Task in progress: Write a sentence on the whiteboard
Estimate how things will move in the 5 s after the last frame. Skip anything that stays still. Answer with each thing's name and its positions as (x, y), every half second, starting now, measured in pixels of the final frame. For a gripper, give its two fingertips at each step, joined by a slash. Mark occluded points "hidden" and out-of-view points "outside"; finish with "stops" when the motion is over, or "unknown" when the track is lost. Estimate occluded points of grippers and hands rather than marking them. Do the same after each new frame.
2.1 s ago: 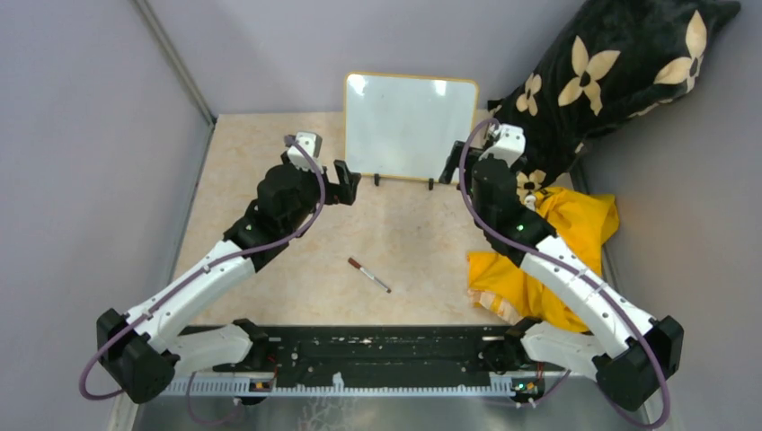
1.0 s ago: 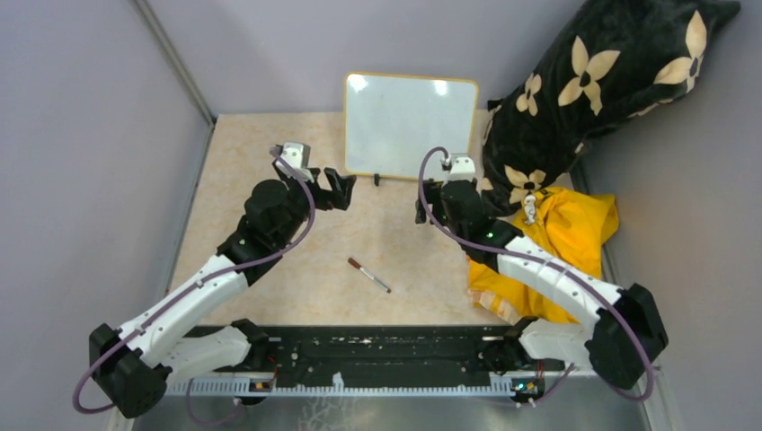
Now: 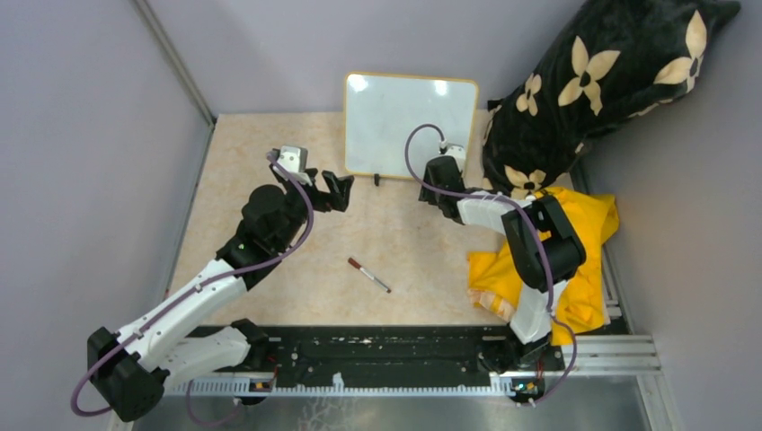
yellow-framed whiteboard: (411, 126) (411, 126) (411, 126) (412, 129) (411, 138) (397, 159) (391, 168) stops
robot's right gripper: (425, 191)/(439, 194) (425, 191)/(437, 193) (426, 187)/(433, 188) (431, 188)/(433, 188) (431, 199)/(433, 198) (426, 223)/(428, 223) (422, 228)/(424, 227) (422, 228)/(424, 227) (417, 232)/(429, 230) (418, 234)/(433, 232) (418, 228)/(428, 227)

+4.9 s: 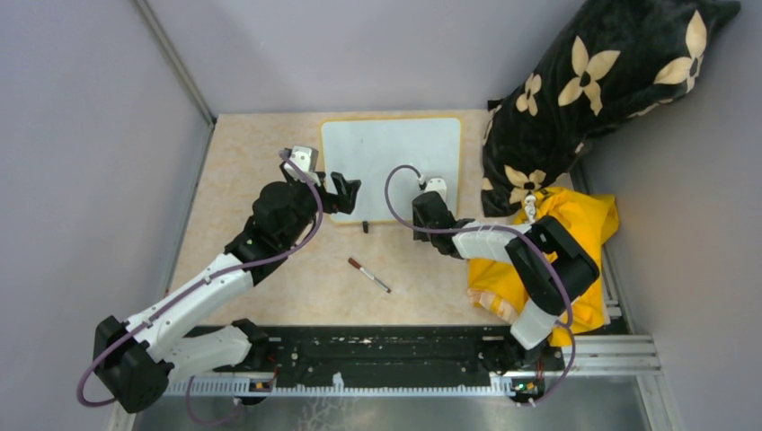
white marker pen: (370, 275) (370, 275) (370, 275) (370, 275) (370, 275) (370, 275) (370, 275) (370, 275) (372, 274) (395, 278) (400, 282)
robot's left gripper: (326, 173)/(359, 180) (326, 173)/(359, 180) (326, 173)/(359, 180) (326, 173)/(359, 180) (326, 173)/(359, 180) (319, 171)/(352, 178) (298, 174)/(332, 173) stops
robot's right gripper: (418, 227)/(429, 226) (423, 226)/(425, 225) (424, 224)/(425, 223) (418, 224)/(425, 222) (417, 229)/(433, 226) (386, 251)/(402, 242) (364, 267)/(376, 258) (364, 276)/(373, 268) (371, 273)/(373, 271) (394, 277)/(395, 277) (398, 282)/(404, 279)

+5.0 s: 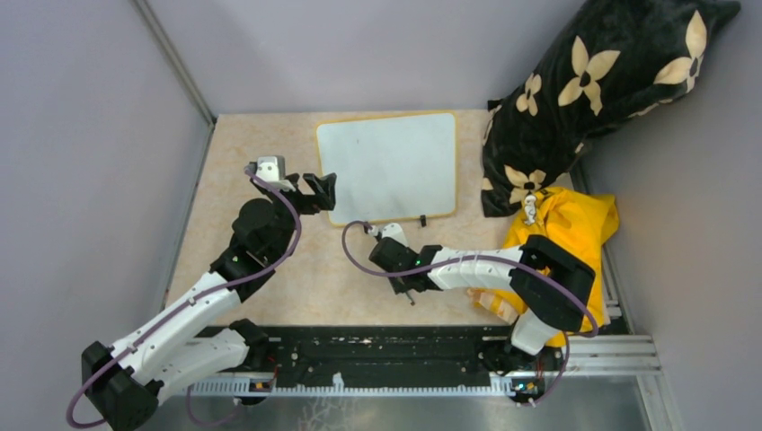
white marker pen: (400, 282) (399, 282) (400, 278) (401, 264) (402, 242) (401, 237) (399, 238) (398, 238) (396, 237) (395, 238) (387, 238)
red marker cap: hidden hidden hidden (394, 244) (397, 219) (396, 215) (394, 215) (393, 215) (392, 214) (391, 214) (379, 214)
robot's left gripper: (299, 174)/(334, 174) (300, 174)/(335, 174) (303, 175)/(337, 175) (312, 176)/(346, 179) (347, 181)/(373, 195) (374, 191)/(390, 205) (391, 208)/(401, 217) (396, 215)/(400, 220) (397, 216)/(401, 221) (397, 218)/(397, 218) (384, 217)/(384, 217)
robot's right gripper: (397, 282)/(404, 279) (398, 281)/(400, 281) (398, 281)/(400, 281) (402, 263)/(404, 263) (402, 239)/(404, 238) (401, 237)/(402, 236) (398, 238)/(400, 237) (398, 238)/(399, 237) (396, 236)/(398, 235) (394, 237)/(397, 235) (375, 234)/(388, 226)

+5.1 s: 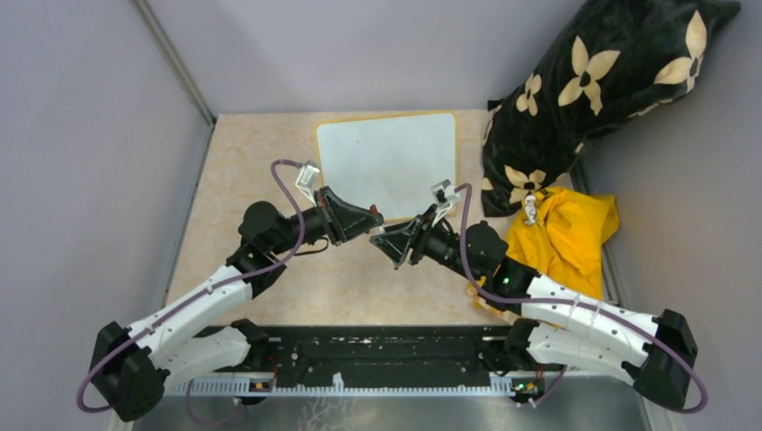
white marker pen: (385, 238) (382, 239) (384, 241) (387, 243) (399, 246) (422, 241) stops
red marker cap: (376, 214) (374, 214) (374, 215) (369, 210) (348, 187) hidden hidden (308, 229) stops
robot's left gripper: (382, 217)/(382, 217) (379, 216)/(379, 216) (379, 215)/(379, 215) (376, 213)/(376, 213) (353, 188)/(353, 188) (313, 224)/(313, 224) (302, 233)/(302, 233) (307, 230)/(307, 230) (304, 231)/(310, 229) (297, 232)/(311, 227) (287, 193)/(311, 189)
robot's right gripper: (372, 235)/(383, 228) (374, 233)/(374, 233) (377, 235)/(377, 234) (378, 235)/(378, 234) (391, 238)/(392, 237) (418, 233)/(419, 233) (417, 242)/(418, 241) (418, 243)/(419, 242) (418, 244)/(418, 243) (419, 242)/(420, 242) (421, 238)/(422, 238)

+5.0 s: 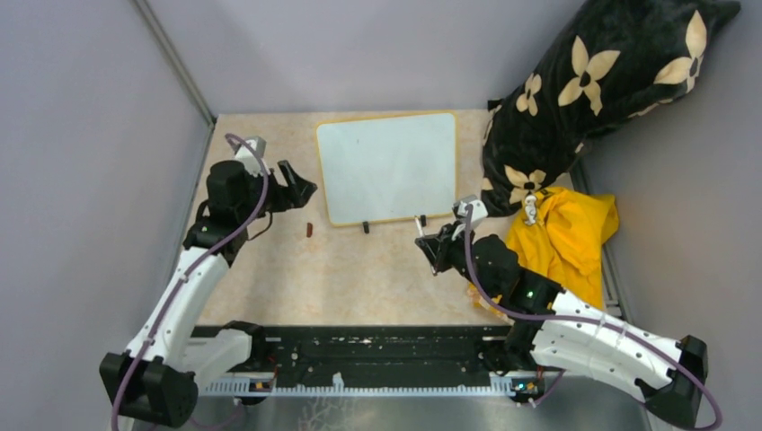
white marker pen: (425, 245) (413, 231) (394, 233) (385, 236) (375, 239) (375, 236) (375, 236) (375, 236) (376, 237) (373, 223) (358, 193)
robot's left gripper: (288, 189)/(314, 185) (338, 176)/(346, 181) (354, 192)/(348, 203) (370, 209)/(367, 228) (370, 210)/(367, 222) (369, 214)/(364, 223) (371, 219)/(368, 223) (372, 218)/(370, 221) (371, 217)/(371, 218) (365, 205)/(365, 205) (332, 171)/(332, 171)
robot's right gripper: (420, 237)/(421, 237) (407, 224)/(408, 223) (383, 225)/(383, 224) (367, 231)/(367, 230) (365, 232)/(366, 231) (366, 228)/(366, 227) (366, 228)/(366, 228) (366, 228)/(367, 228) (366, 230)/(367, 229) (362, 233)/(377, 218) (369, 194)/(380, 187)

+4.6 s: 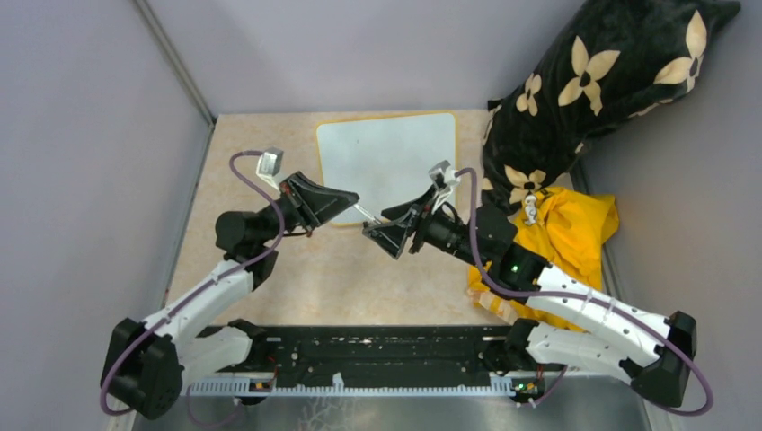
white marker pen: (371, 218) (354, 185) (349, 181) (349, 183) (347, 181) (345, 178) (344, 178) (344, 179) (347, 182) stops
robot's left gripper: (357, 196)/(357, 196) (328, 168)/(328, 168) (322, 166)/(322, 166) (323, 169)/(323, 169) (322, 168)/(322, 168) (316, 166)/(316, 166) (317, 166)/(317, 166) (316, 166)/(316, 166) (321, 169)/(321, 169) stops
robot's right gripper: (365, 226)/(381, 211) (364, 193)/(372, 185) (351, 187)/(356, 184) (341, 180)/(347, 177) stops

